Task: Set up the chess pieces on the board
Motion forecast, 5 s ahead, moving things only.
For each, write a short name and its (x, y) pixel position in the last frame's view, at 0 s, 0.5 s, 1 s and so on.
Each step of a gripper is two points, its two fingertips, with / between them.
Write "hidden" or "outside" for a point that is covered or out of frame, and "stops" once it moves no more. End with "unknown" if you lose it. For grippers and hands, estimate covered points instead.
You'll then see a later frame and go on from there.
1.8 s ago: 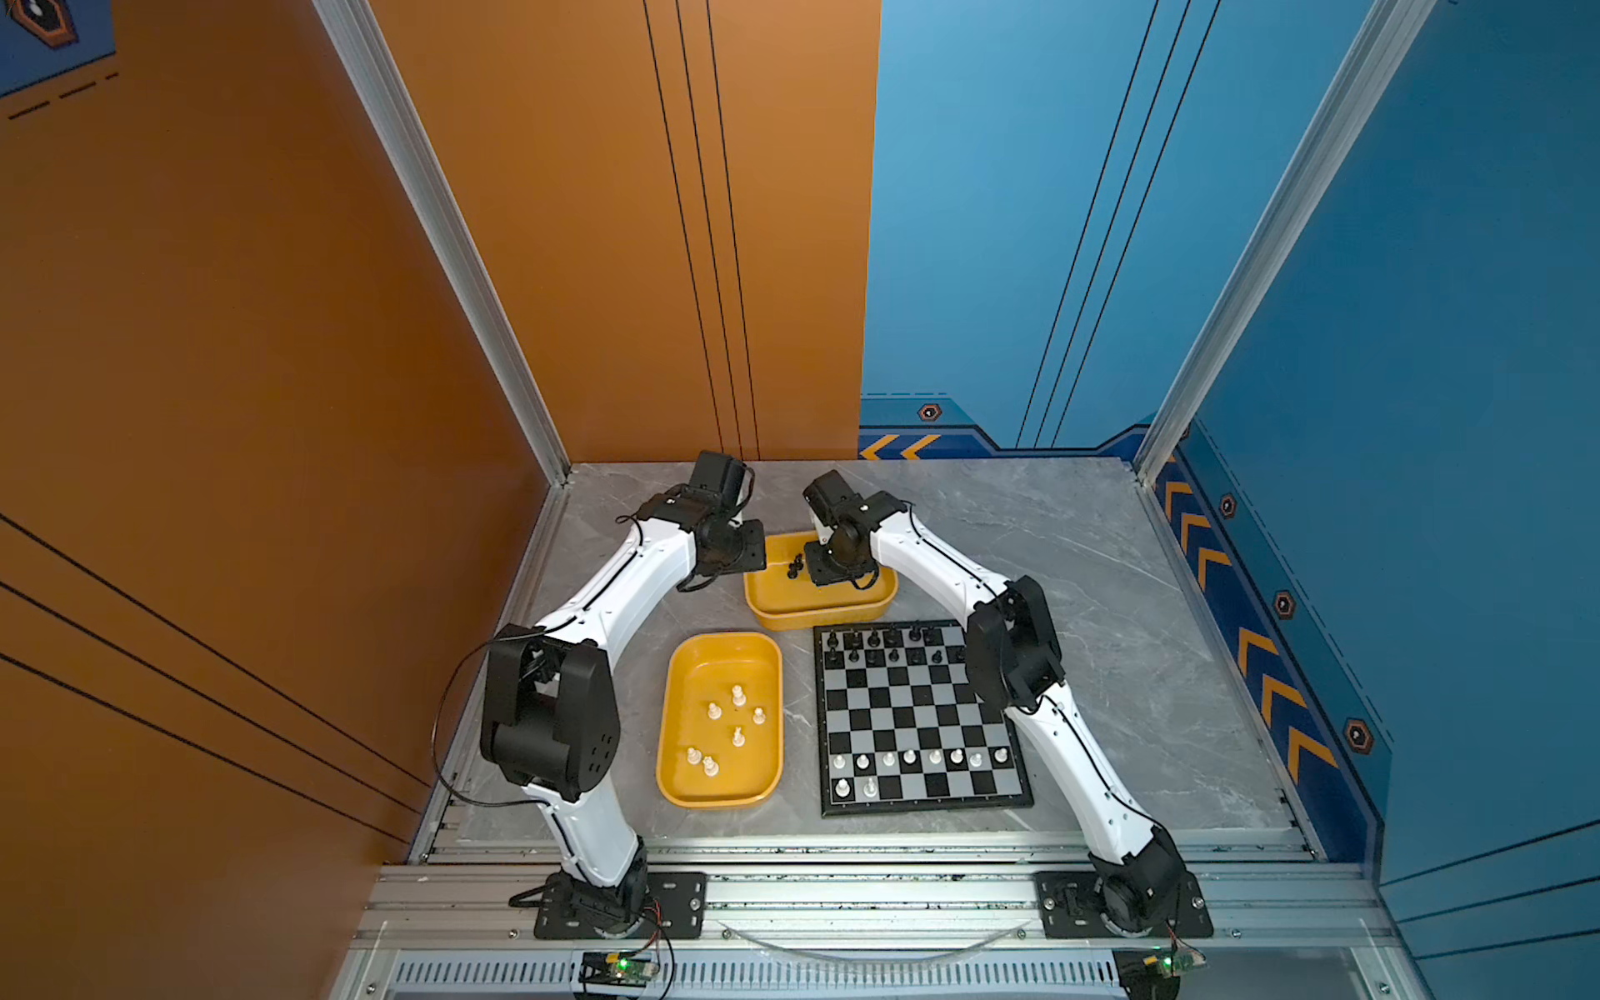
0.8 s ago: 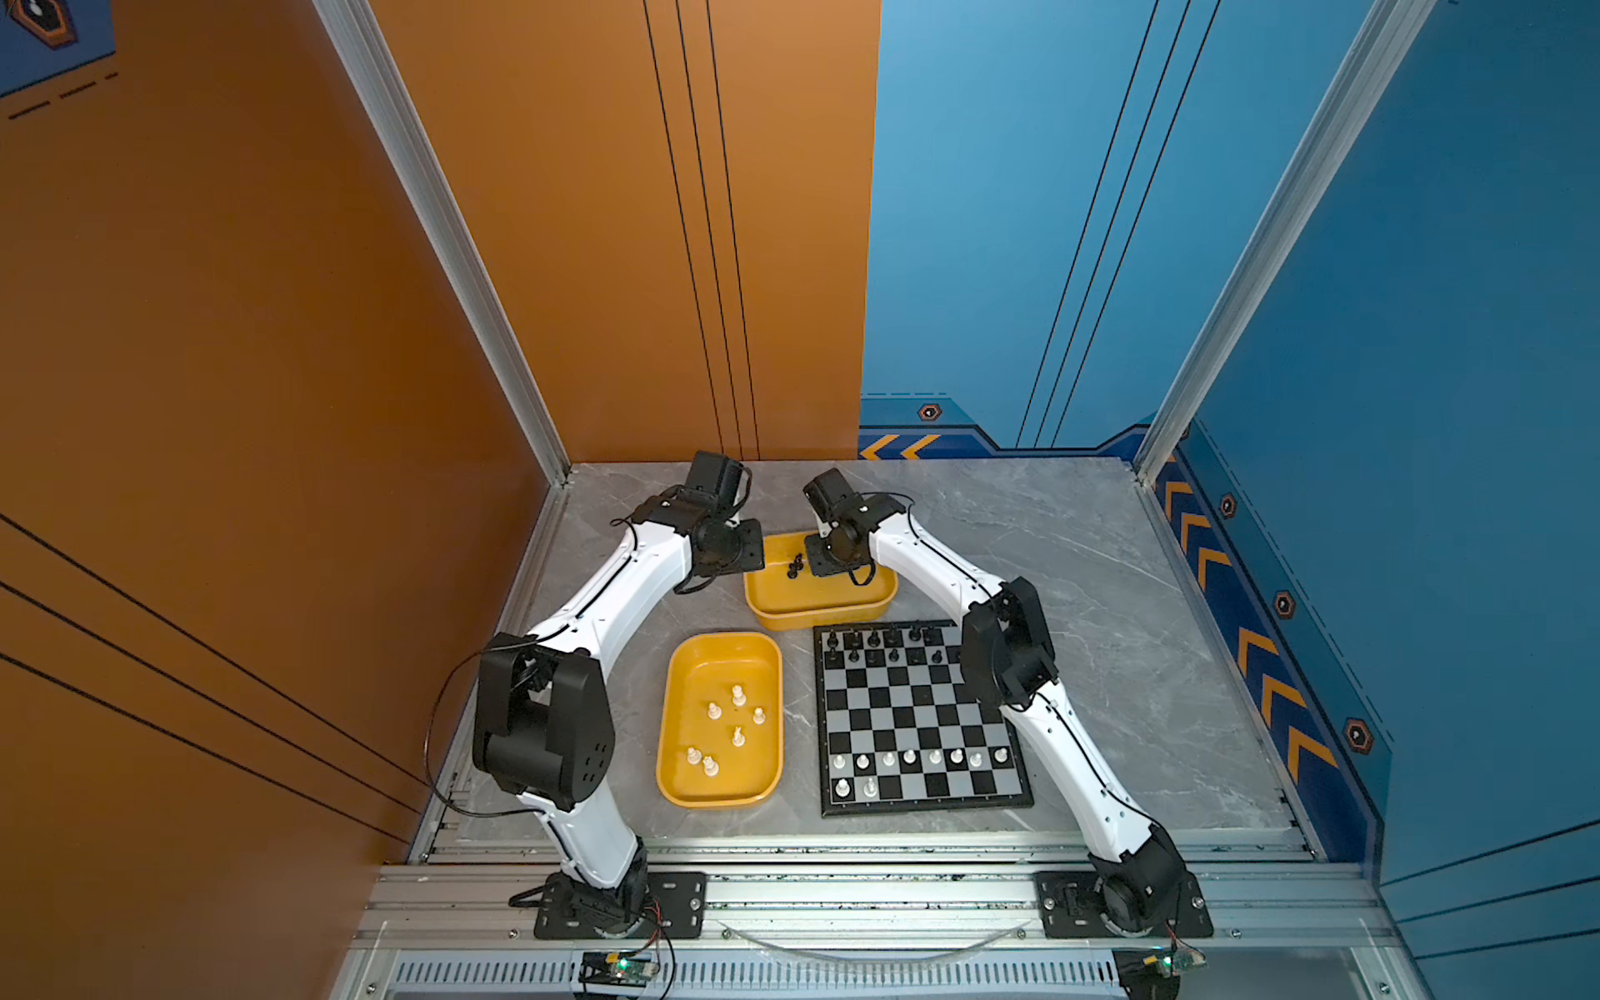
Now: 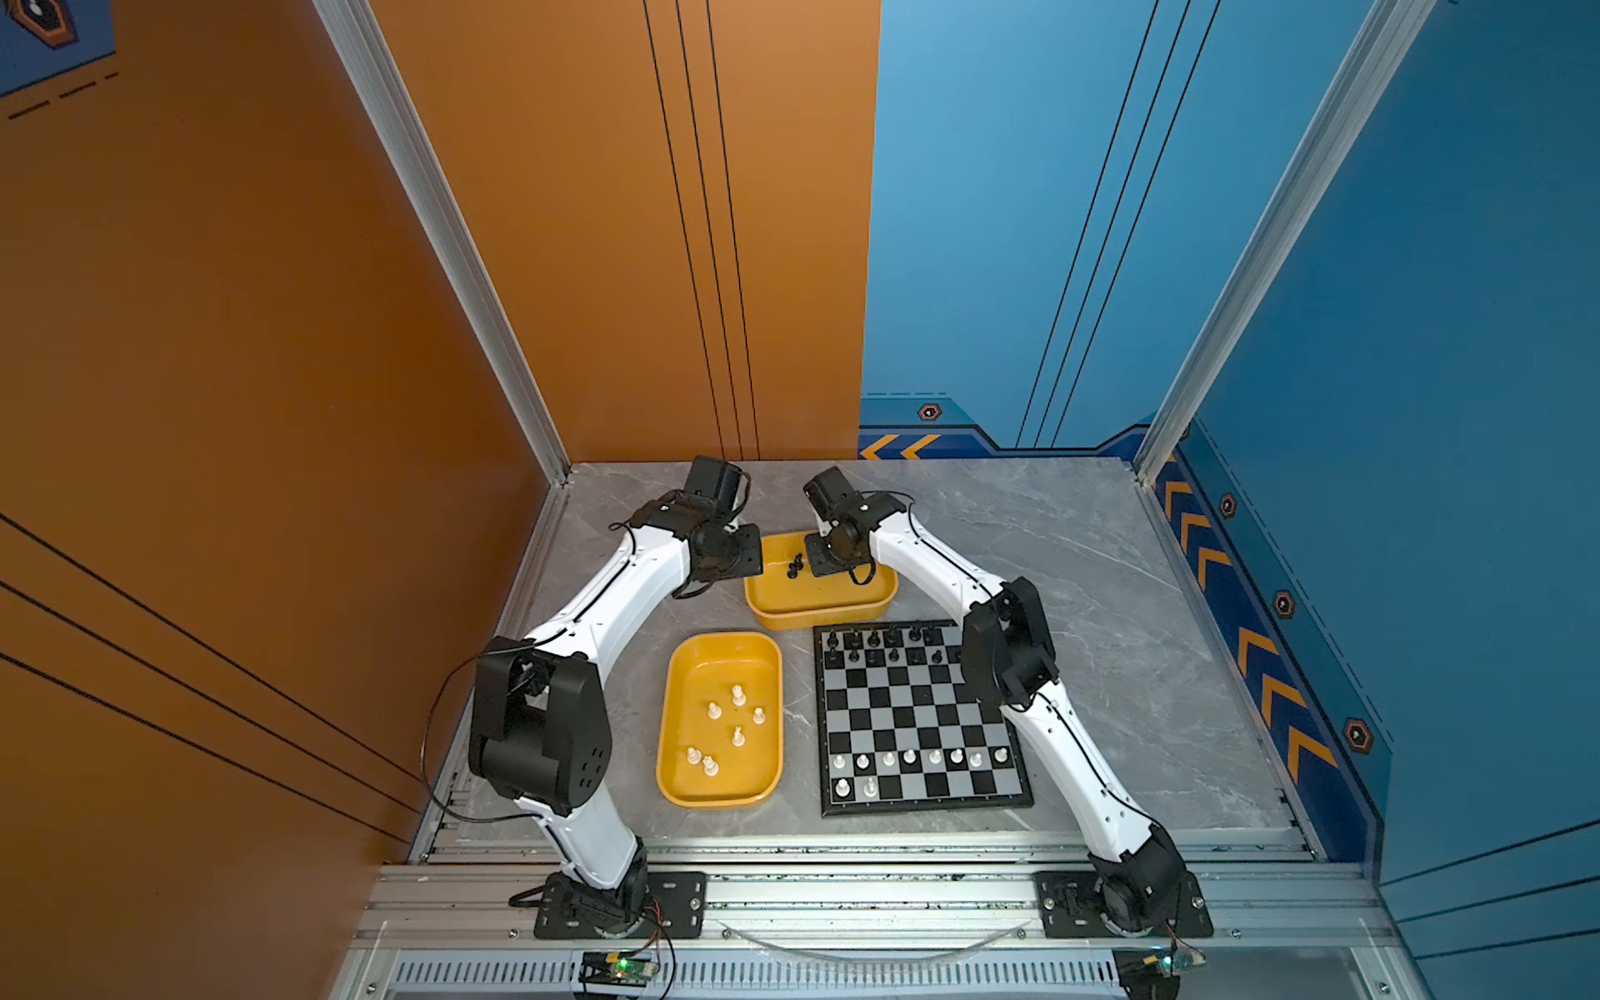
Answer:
robot's left gripper: (731, 564)/(760, 559) (730, 579)/(759, 574) (757, 590)/(787, 588) (777, 595)/(808, 595) (780, 599)/(812, 599) (779, 592)/(812, 593) (778, 591)/(810, 591) (778, 589)/(810, 590) (779, 587)/(811, 587) (779, 585)/(809, 587) (785, 566)/(810, 568)
robot's right gripper: (824, 560)/(827, 560) (850, 511)/(854, 510) (935, 598)/(940, 597) (994, 639)/(999, 639) (985, 639)/(990, 640) (980, 645)/(984, 645) (978, 647)/(982, 647) (975, 644)/(983, 644) (969, 637)/(989, 638) (968, 585)/(1005, 588) (975, 572)/(1015, 576)

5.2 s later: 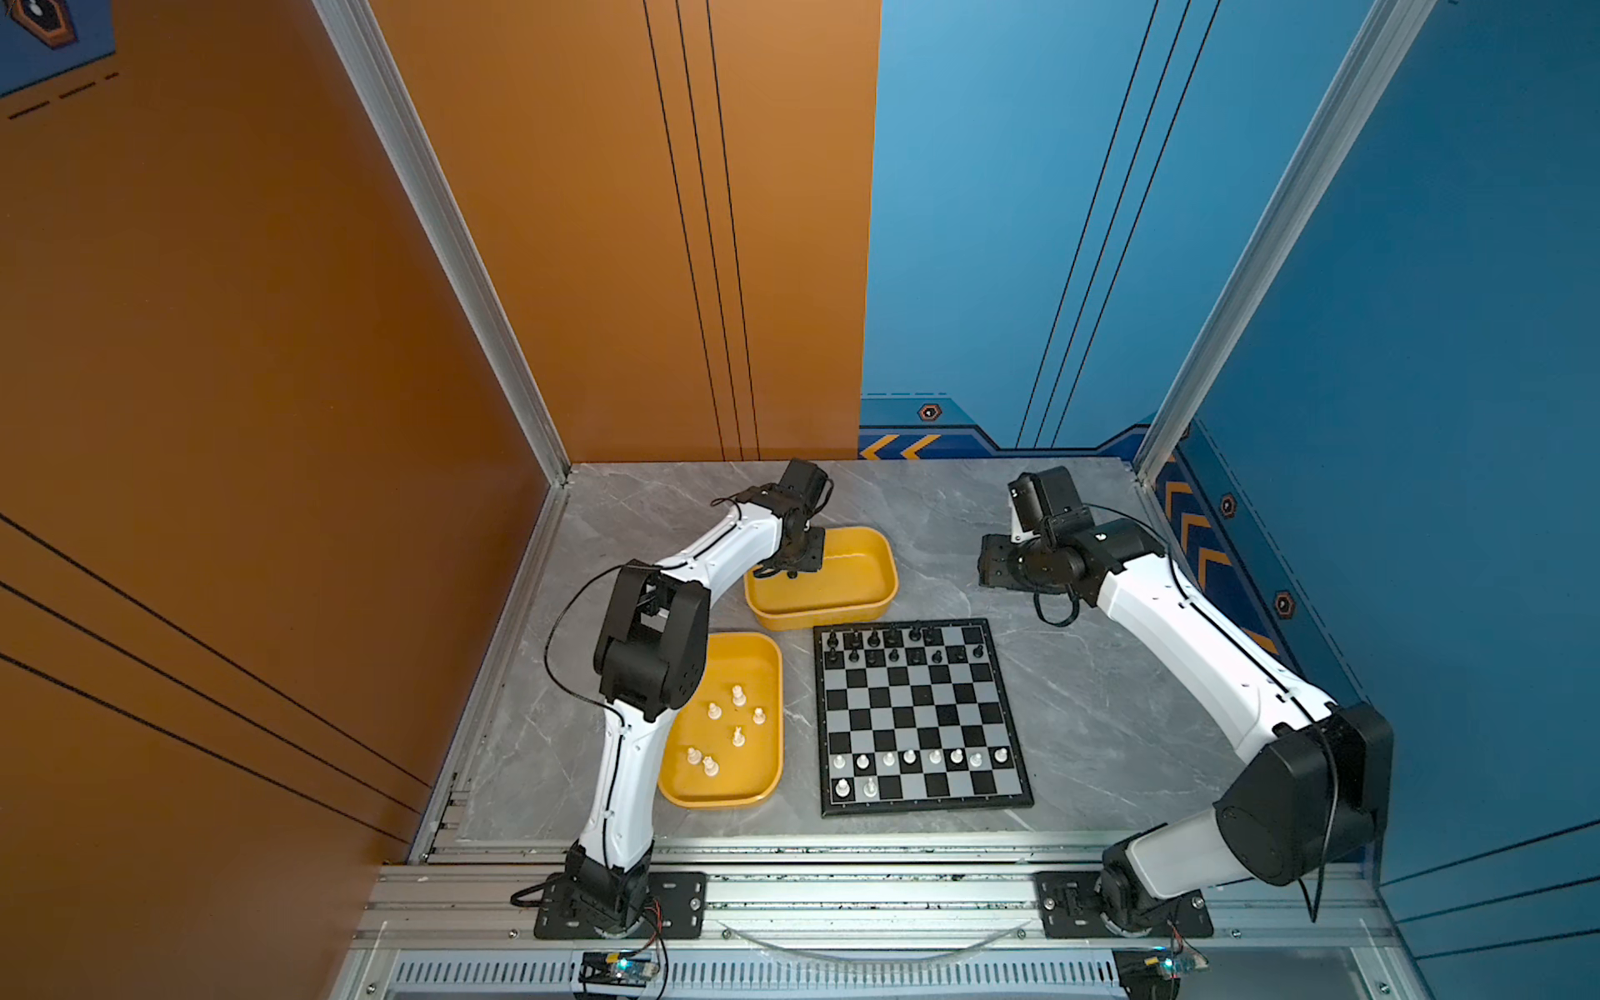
robot's left gripper: (786, 557)/(809, 559) (779, 563)/(798, 564) (784, 566)/(798, 567) (789, 570)/(795, 570) (792, 570)/(797, 570) (805, 556)/(810, 556) (886, 573)/(891, 574) (957, 603)/(962, 606) (969, 605)/(974, 608) (975, 618)/(980, 620) (969, 629)/(974, 632)
robot's right gripper: (980, 565)/(1020, 569) (979, 559)/(1018, 564) (977, 560)/(1016, 565) (978, 562)/(1017, 567) (978, 561)/(1017, 566) (985, 569)/(1026, 574) (1020, 592)/(1063, 599) (1086, 634)/(1137, 648) (1100, 655)/(1164, 674) stops

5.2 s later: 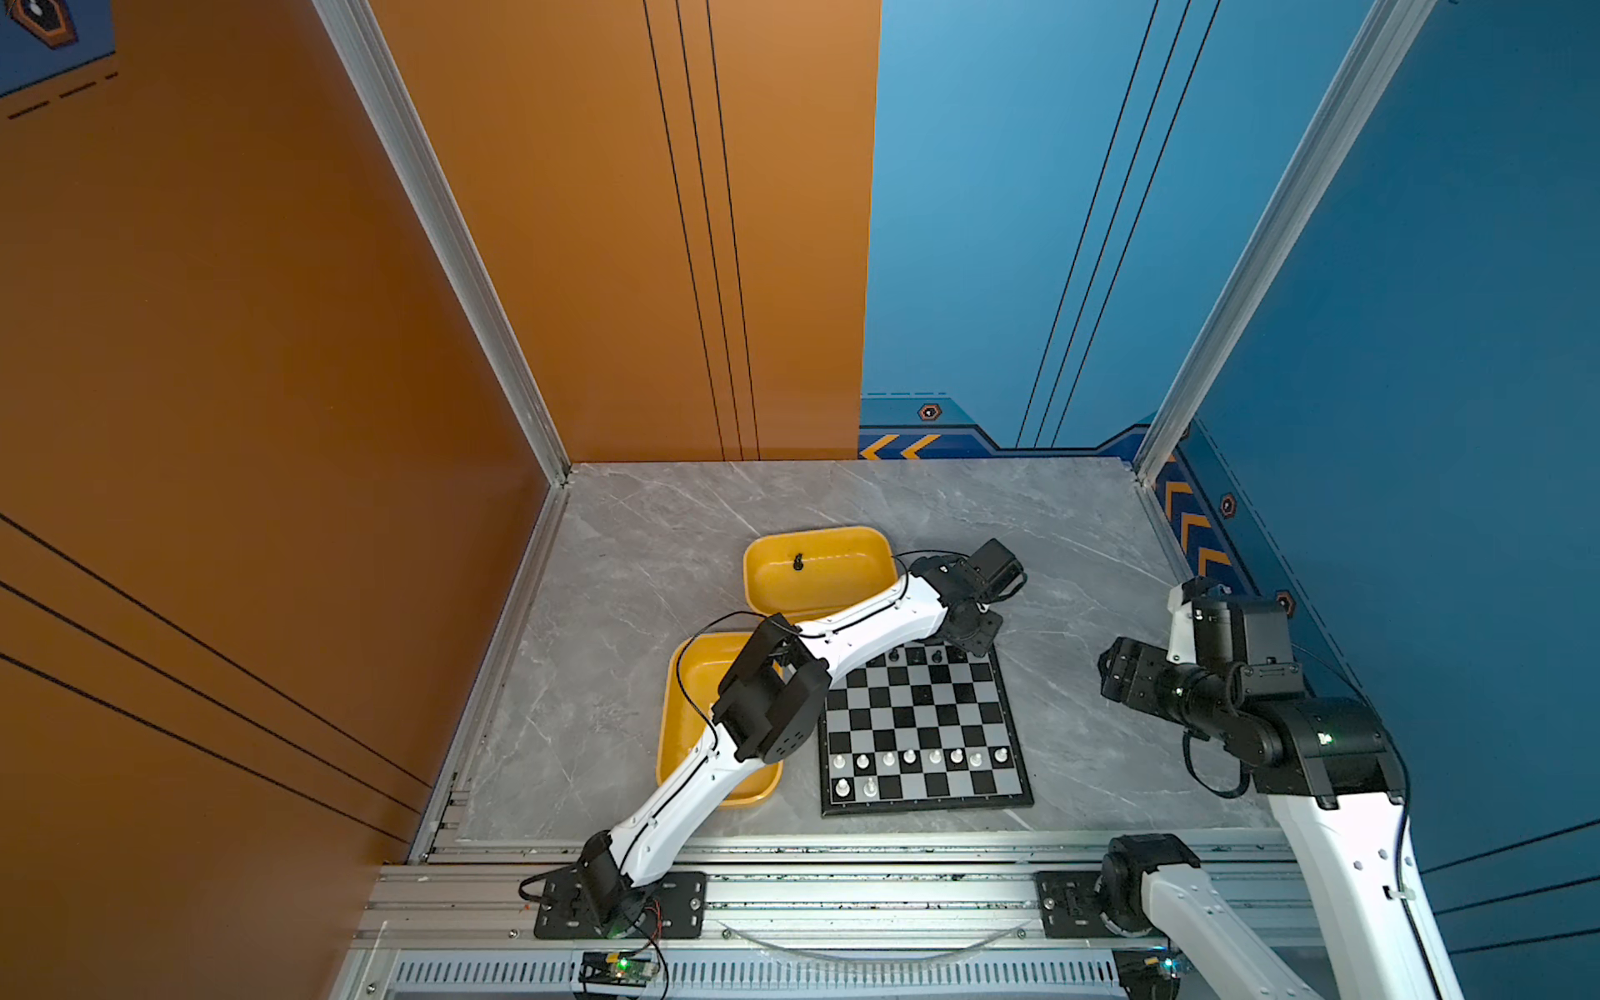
robot's left gripper: (968, 632)/(973, 635) (968, 634)/(975, 638) (970, 632)/(980, 637) (969, 624)/(983, 631) (958, 605)/(979, 615) (907, 547)/(933, 555) (799, 550)/(825, 554) (780, 555)/(804, 558) (789, 549)/(809, 551) (797, 552)/(806, 553) (802, 554)/(804, 554)
robot's right gripper: (1100, 660)/(1164, 681) (1100, 661)/(1164, 682) (1100, 663)/(1165, 684) (1100, 663)/(1164, 684) (1095, 661)/(1160, 682) (1074, 639)/(1136, 660) (976, 589)/(1042, 597) (928, 553)/(991, 558) (930, 552)/(993, 558) stops

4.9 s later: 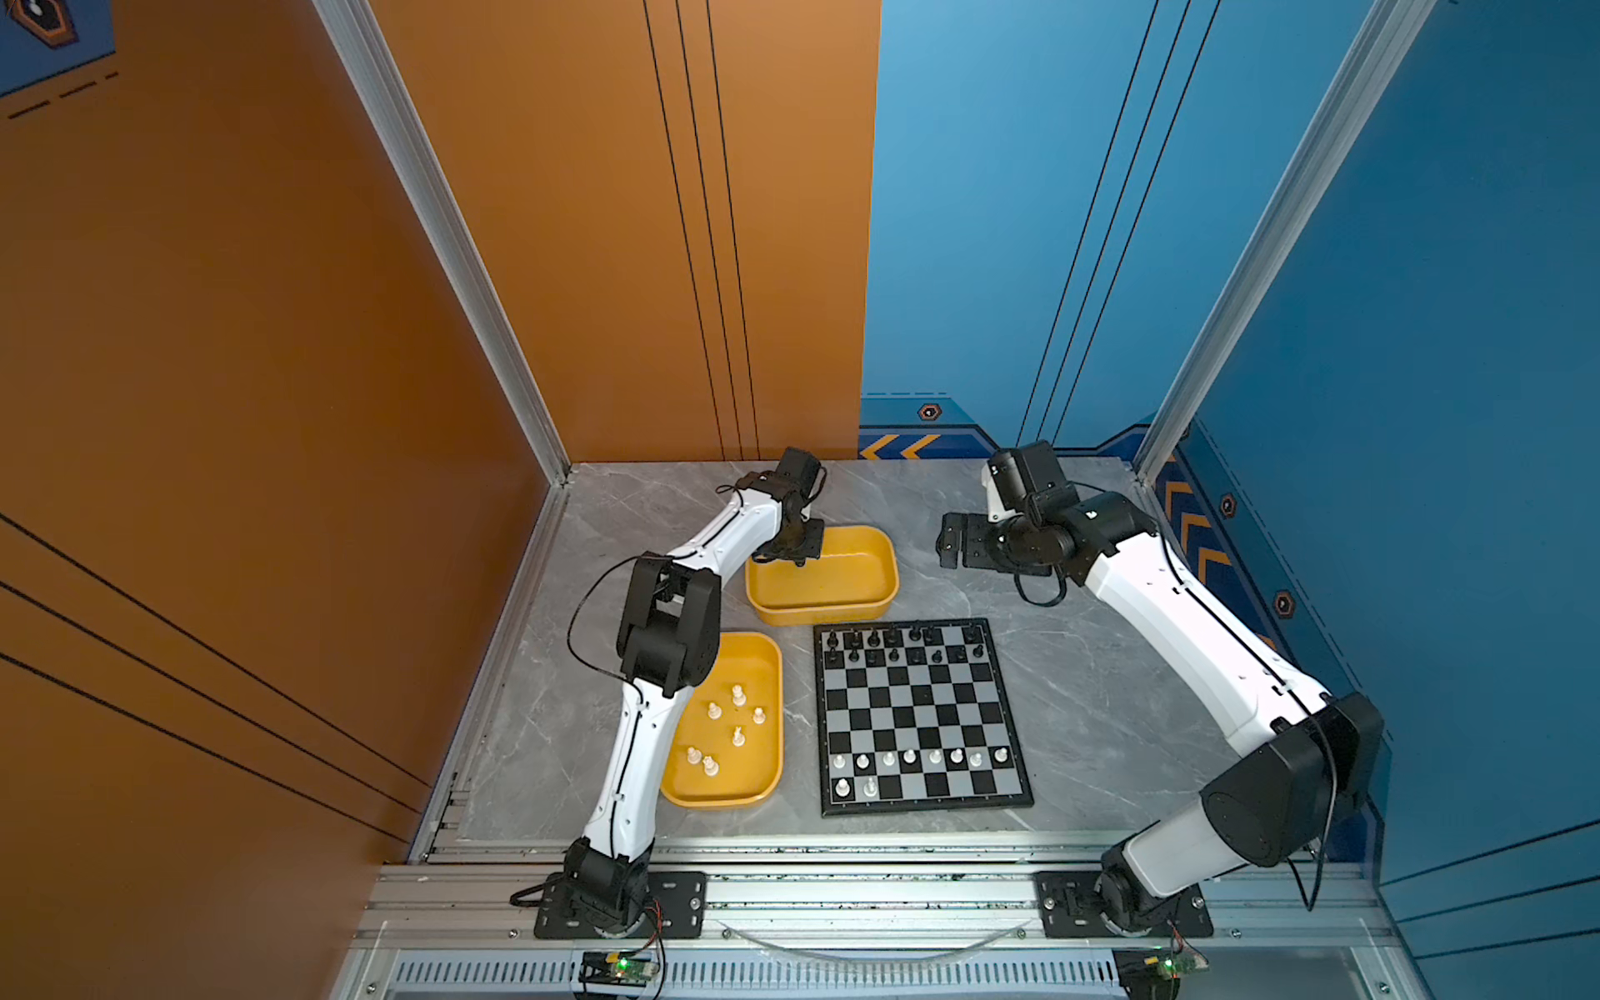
black chess piece: (800, 560) hidden hidden hidden hidden hidden hidden hidden (952, 635) stops
robot's left gripper: (802, 553)/(804, 554) (809, 555)/(811, 556) (857, 543)/(859, 544) (948, 603)/(950, 604) (956, 624)/(958, 626) (955, 631)/(957, 632) (954, 626)/(956, 627) (952, 626)/(959, 629) (948, 613)/(971, 625) (911, 541)/(945, 557) (729, 624)/(765, 626)
robot's right gripper: (938, 546)/(1003, 552) (947, 551)/(1012, 560) (966, 573)/(1033, 582) (1022, 608)/(1092, 623) (1043, 615)/(1114, 635) (1056, 622)/(1127, 644) (1064, 627)/(1135, 652) (1065, 632)/(1136, 657) (1065, 632)/(1136, 657) (1022, 615)/(1091, 632) (891, 578)/(952, 576)

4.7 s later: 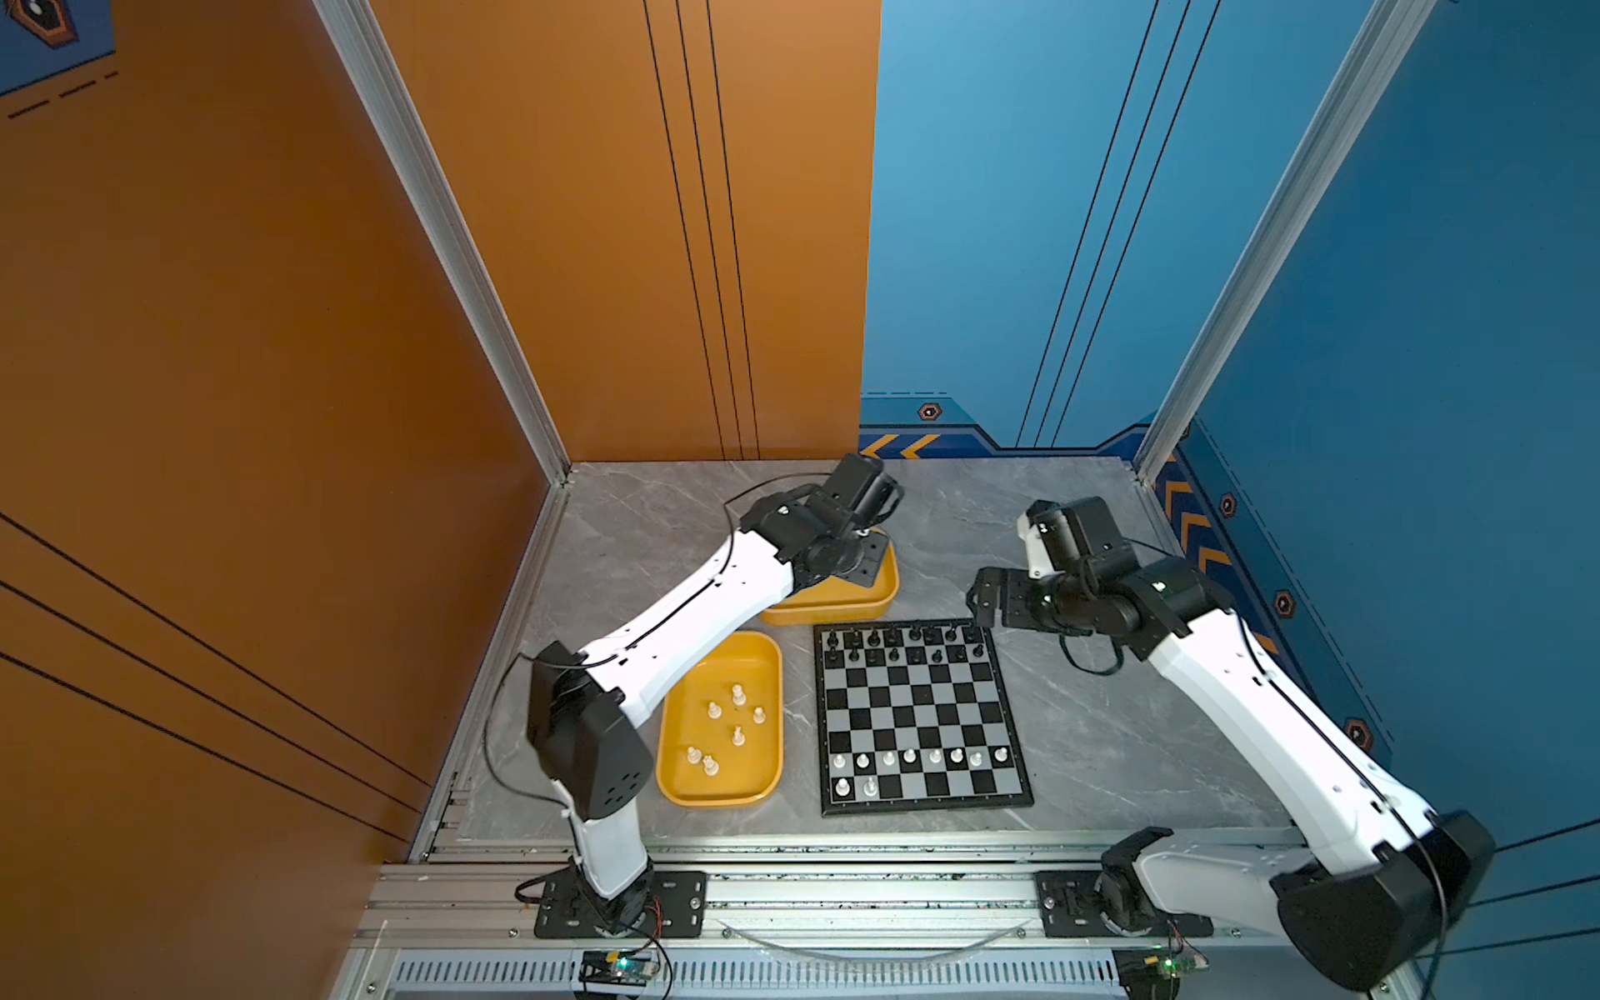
robot's left gripper: (836, 544)/(871, 556) (703, 669)/(740, 668) (710, 680)/(742, 676) (723, 685)/(747, 683) (737, 686)/(747, 685) (738, 688)/(754, 688) (736, 689)/(750, 689) (738, 692)/(743, 693) (744, 665)/(750, 665) (798, 670)/(804, 672) (871, 728)/(877, 732)
robot's right gripper: (968, 600)/(1035, 607) (843, 569)/(901, 562) (815, 556)/(872, 549) (844, 571)/(902, 564) (865, 582)/(924, 575) (881, 590)/(940, 584) (885, 589)/(945, 584) (885, 589)/(945, 584) (883, 591)/(944, 586) (930, 626)/(994, 622) (1003, 673)/(1073, 678)

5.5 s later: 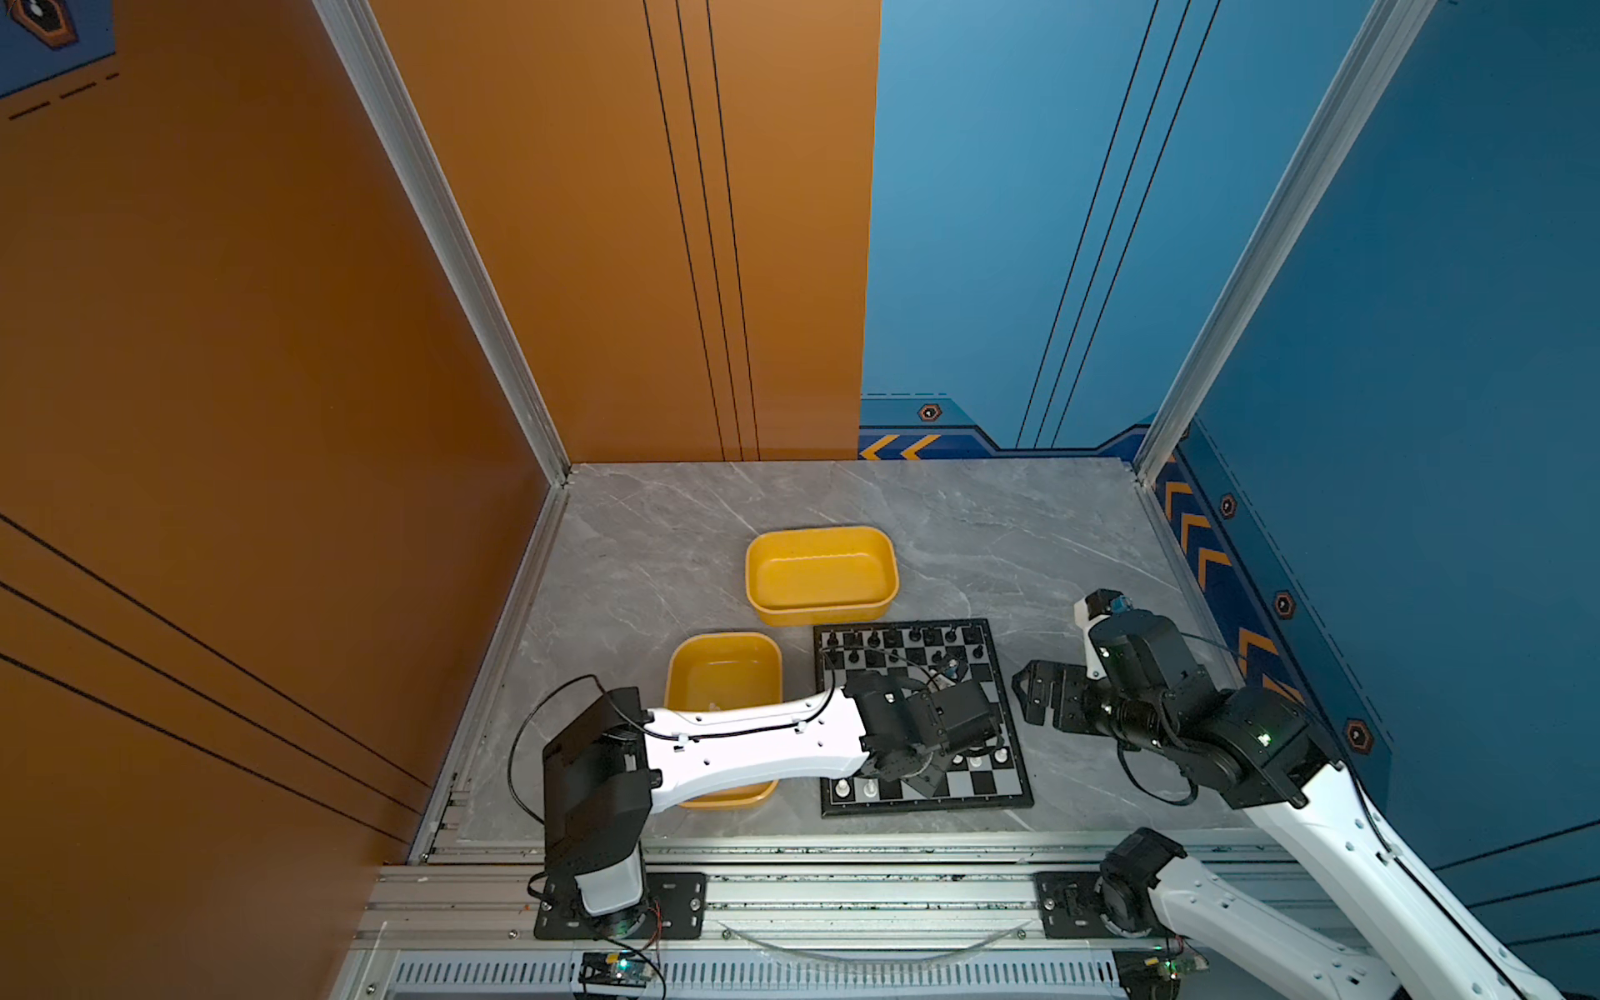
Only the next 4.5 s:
robot's left gripper: (911, 747)/(917, 751) (929, 762)/(935, 766) (937, 772)/(942, 777) (941, 778)/(946, 782) (939, 778)/(946, 784) (935, 773)/(951, 788) (935, 769)/(954, 786) (936, 741)/(960, 760) (795, 677)/(823, 684) (697, 702)/(726, 698)
robot's right gripper: (1014, 682)/(1084, 691) (1019, 686)/(1090, 696) (1032, 688)/(1104, 704) (1038, 689)/(1108, 707) (1039, 692)/(1110, 710) (1039, 692)/(1110, 710) (1039, 692)/(1110, 710) (1035, 682)/(1107, 699) (1007, 637)/(1078, 653) (954, 595)/(1019, 605)

